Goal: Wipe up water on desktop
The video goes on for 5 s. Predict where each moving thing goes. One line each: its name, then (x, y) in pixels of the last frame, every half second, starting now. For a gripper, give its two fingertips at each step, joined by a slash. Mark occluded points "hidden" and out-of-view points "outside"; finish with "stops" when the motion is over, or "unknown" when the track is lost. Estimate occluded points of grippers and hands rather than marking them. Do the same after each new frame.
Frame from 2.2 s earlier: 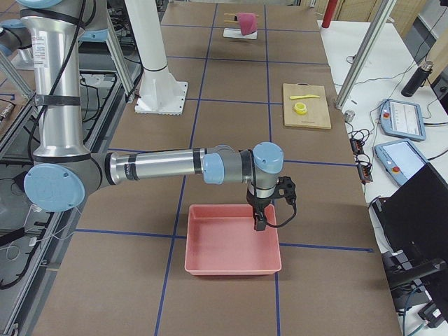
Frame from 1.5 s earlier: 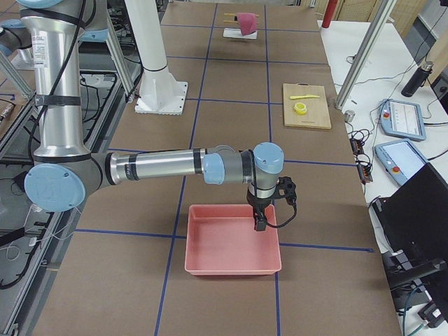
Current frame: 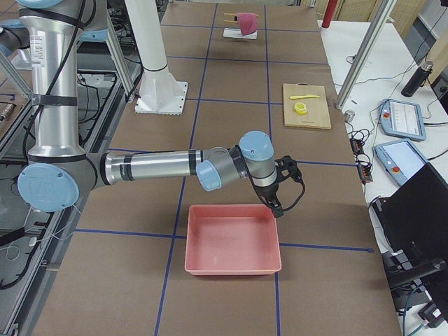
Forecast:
robot's left gripper: outside outside (256, 1)/(254, 6) (253, 12)/(252, 16) (252, 16)/(251, 18) (252, 16)/(251, 18) (253, 16)/(252, 17) (253, 15)/(252, 17) (253, 15)/(253, 15) (254, 13)/(254, 13) (262, 8)/(262, 8)
robot's right gripper: (266, 194)/(277, 214) (265, 193)/(273, 215) (265, 192)/(272, 215) (265, 193)/(271, 215) (265, 193)/(272, 215) (265, 193)/(272, 216) (265, 194)/(272, 216) (265, 194)/(272, 216) (265, 194)/(272, 216) (265, 193)/(272, 215) (267, 181)/(275, 202)

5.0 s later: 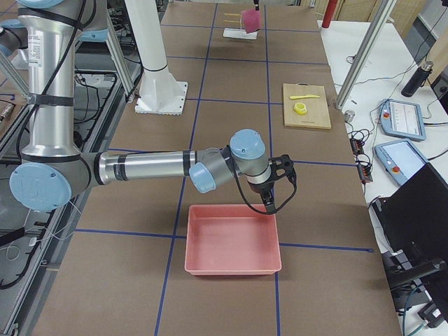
pink cloth: (251, 20) (263, 19) (275, 18) (283, 25) (283, 36) (279, 45) (275, 54) (271, 60) (266, 61) stops
robot's left gripper: (261, 8)/(261, 8) (274, 2)/(274, 2) outside (289, 12)/(290, 12) (290, 27)/(290, 27) (288, 42)/(288, 42) (281, 45)/(281, 45) (272, 48)/(273, 48) stops
robot's right gripper: (267, 182)/(274, 204) (271, 155)/(284, 173) (277, 129)/(291, 143) (276, 100)/(289, 110) (264, 81)/(276, 89) (257, 76)/(269, 83) (257, 73)/(268, 80) (255, 73)/(266, 80) (254, 73)/(265, 79) stops

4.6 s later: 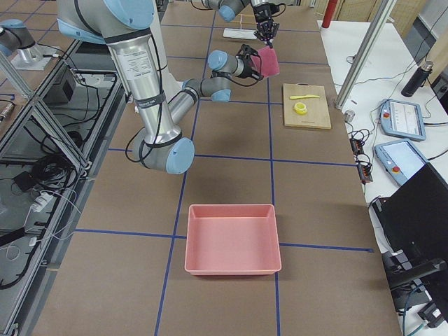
pink cloth: (265, 62) (265, 61) (264, 61) (264, 61) (261, 68) (254, 82) (250, 95) (260, 99) (269, 108) (279, 120) (275, 128)
robot's left gripper: (270, 49)/(271, 49) (270, 49)/(271, 49) (270, 49)/(270, 49) (270, 49)/(270, 49) (270, 49)/(270, 49) (270, 49)/(271, 49) (267, 48)/(277, 45) (273, 39)/(283, 36) (283, 22)/(285, 25) (285, 4)/(282, 12) outside
robot's right gripper: (257, 74)/(263, 77) (255, 74)/(261, 78) (248, 70)/(259, 78) (253, 73)/(257, 76) (255, 75)/(255, 75) (256, 75)/(256, 75) (256, 74)/(256, 74) (264, 77)/(264, 77) (277, 86)/(277, 86) (285, 99)/(285, 99) (276, 105)/(276, 105)

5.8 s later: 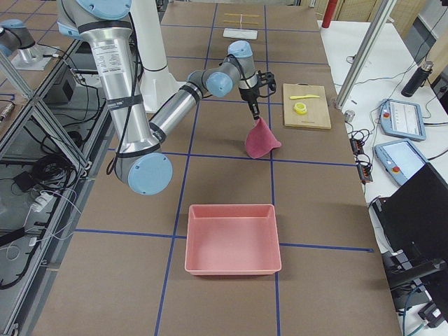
pink cloth: (261, 140) (264, 145) (262, 140) (258, 128) (254, 117) (250, 107) (251, 111) (253, 126) (255, 142) (257, 146) (256, 132)
robot's right gripper: (256, 118)/(256, 118) (252, 129)/(252, 129) (260, 132)/(260, 132) (254, 111)/(254, 111) (246, 90)/(246, 90) (248, 86)/(248, 86) (252, 107)/(252, 107) (258, 135)/(258, 135) (263, 160)/(263, 160) (263, 138)/(263, 138) (254, 104)/(254, 104)

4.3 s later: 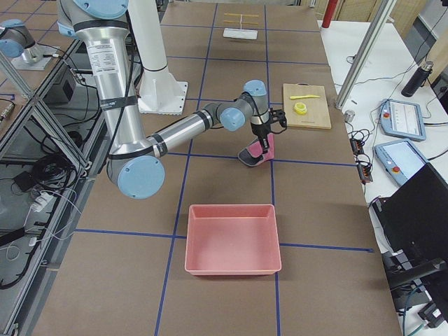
pink cloth: (257, 151) (256, 140) (256, 121) (256, 101) (256, 101) (257, 116) (259, 132) (261, 146) (264, 159) (271, 154) (276, 150)
robot's right gripper: (265, 154)/(265, 154) (258, 117)/(258, 117) (253, 92)/(253, 92) (253, 78)/(253, 78) (254, 81)/(254, 81) (258, 108)/(258, 108) (262, 141)/(262, 141) (265, 162)/(265, 162) (273, 153)/(273, 153) (281, 127)/(281, 127) (282, 132)/(282, 132)

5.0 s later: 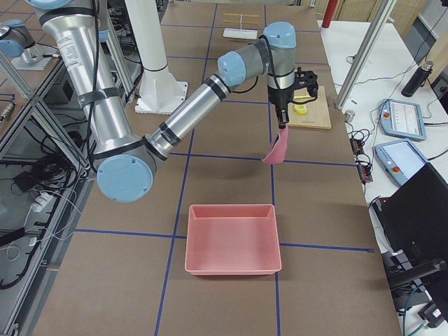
pink cloth: (277, 148) (262, 178) (247, 207) (243, 216) (239, 225) (235, 233) (231, 242) stops
robot's right gripper: (282, 130)/(282, 130) (266, 167)/(266, 167) (242, 191)/(242, 191) (227, 213)/(227, 213) (235, 219)/(238, 225) (237, 208)/(245, 231) (234, 219)/(238, 244) (233, 223)/(237, 248) (235, 218)/(239, 243) (236, 216)/(240, 240) (237, 214)/(241, 239)

